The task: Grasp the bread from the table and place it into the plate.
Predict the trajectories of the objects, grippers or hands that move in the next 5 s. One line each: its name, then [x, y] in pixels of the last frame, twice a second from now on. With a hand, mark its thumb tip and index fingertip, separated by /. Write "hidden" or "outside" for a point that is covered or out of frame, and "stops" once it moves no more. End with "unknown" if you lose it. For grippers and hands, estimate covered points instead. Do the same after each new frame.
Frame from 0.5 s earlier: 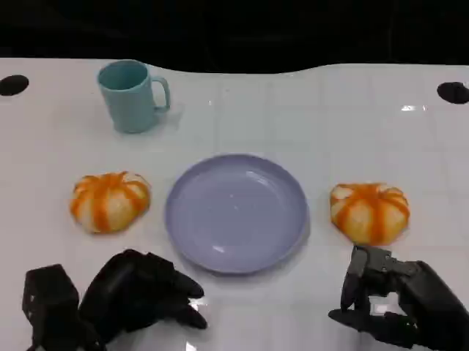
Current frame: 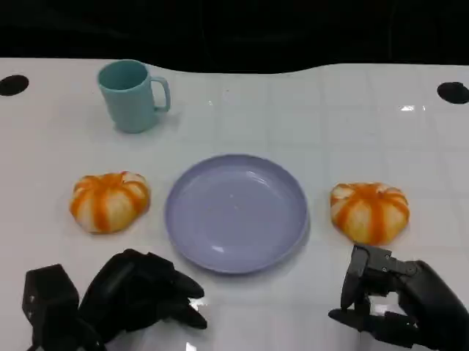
orange-striped round bread: [369, 213] [369, 213] [369, 213] [369, 213] [369, 213] [369, 213] [369, 213] [369, 209] [366, 199] [342, 182] [277, 185]
right black robot hand: [330, 314]/[344, 308] [339, 300]/[339, 275] [349, 286]/[333, 242] [358, 273]/[333, 213] [365, 260]/[341, 190] [369, 253]/[345, 179] [367, 254]/[344, 187] [362, 243]/[344, 187] [355, 232]/[341, 190] [334, 219]/[321, 179] [275, 223]/[257, 183]

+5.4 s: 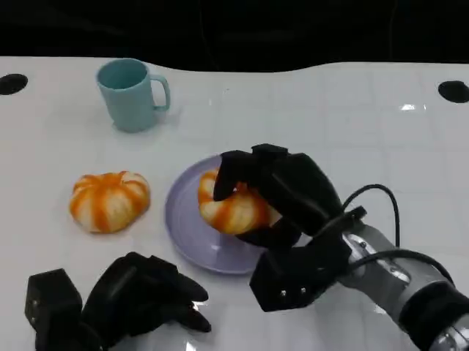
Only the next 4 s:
orange-striped round bread: [238, 202] [234, 211] [227, 233] stops
right black robot hand: [237, 235]/[217, 197] [234, 244]/[204, 195] [231, 235]/[206, 171] [246, 247]/[224, 173] [278, 254]/[260, 218] [316, 284]/[316, 270] [328, 296]/[334, 288] [332, 302]/[342, 298] [335, 306]/[347, 303]

